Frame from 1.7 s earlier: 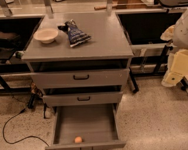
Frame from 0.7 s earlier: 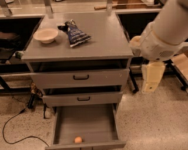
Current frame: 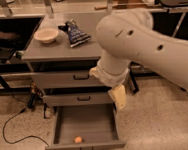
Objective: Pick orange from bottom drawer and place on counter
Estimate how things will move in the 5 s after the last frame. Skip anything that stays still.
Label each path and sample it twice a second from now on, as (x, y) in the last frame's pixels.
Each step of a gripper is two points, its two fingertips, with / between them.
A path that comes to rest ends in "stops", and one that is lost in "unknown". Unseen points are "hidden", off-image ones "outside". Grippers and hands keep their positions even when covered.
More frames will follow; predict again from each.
robot gripper with yellow fingers: (90, 74)/(121, 109) (72, 95)/(103, 125) (63, 100)/(93, 129) (62, 98)/(92, 126) (59, 100)/(88, 123) (56, 105)/(84, 121) (52, 109)/(80, 119) (56, 117)/(83, 125) (61, 125)/(87, 132) (65, 131)/(90, 137) (67, 130)/(92, 137)

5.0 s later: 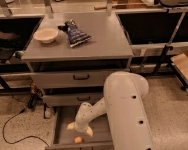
robot gripper with yellow fingers: (67, 130)/(92, 137) (65, 133)/(89, 138) (56, 140)/(81, 138) (51, 136)/(76, 135) (48, 129)/(72, 131) (45, 122)/(69, 126) (43, 115)/(66, 122) (40, 112)/(64, 120) (39, 112)/(63, 120) (41, 114)/(64, 122) (46, 122)/(69, 128)

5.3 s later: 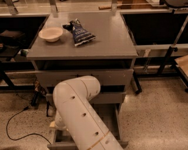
robot gripper with yellow fingers: (50, 127)/(73, 132) (53, 129)/(75, 135) (55, 132)/(78, 139) (57, 134)/(80, 141) (58, 136)/(80, 142) (58, 133)/(80, 140) (58, 132)/(80, 139) (60, 131)/(81, 137) (63, 129)/(85, 135) (66, 132)/(88, 137) (67, 135)/(88, 139)

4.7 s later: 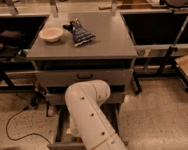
orange: (80, 139) (80, 139) (80, 139) (80, 139) (80, 138) (80, 137) (82, 139) hidden hidden (91, 123) (98, 113)
robot gripper with yellow fingers: (66, 134)/(88, 139) (67, 136)/(89, 140) (71, 137)/(87, 140) (74, 138)/(84, 140) (75, 137)/(84, 139) (75, 136)/(85, 138) (77, 138)/(87, 141) (80, 141)/(90, 144) (83, 133)/(92, 137) (87, 121)/(96, 126) (94, 111)/(103, 117)

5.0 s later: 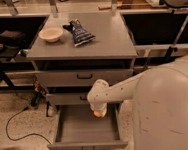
orange: (98, 113) (99, 116) (100, 118) (99, 117) (102, 108) (101, 84) (95, 61) (87, 52) (85, 47) (88, 42) (95, 41)
robot gripper with yellow fingers: (94, 111)/(103, 117) (95, 114)/(104, 119) (95, 116)/(106, 122) (94, 114)/(105, 121) (96, 105)/(108, 112) (94, 81)/(108, 90) (88, 58)/(103, 67) (81, 48)/(94, 57) (80, 43)/(92, 52) (83, 39)/(93, 48) (90, 37)/(100, 46)

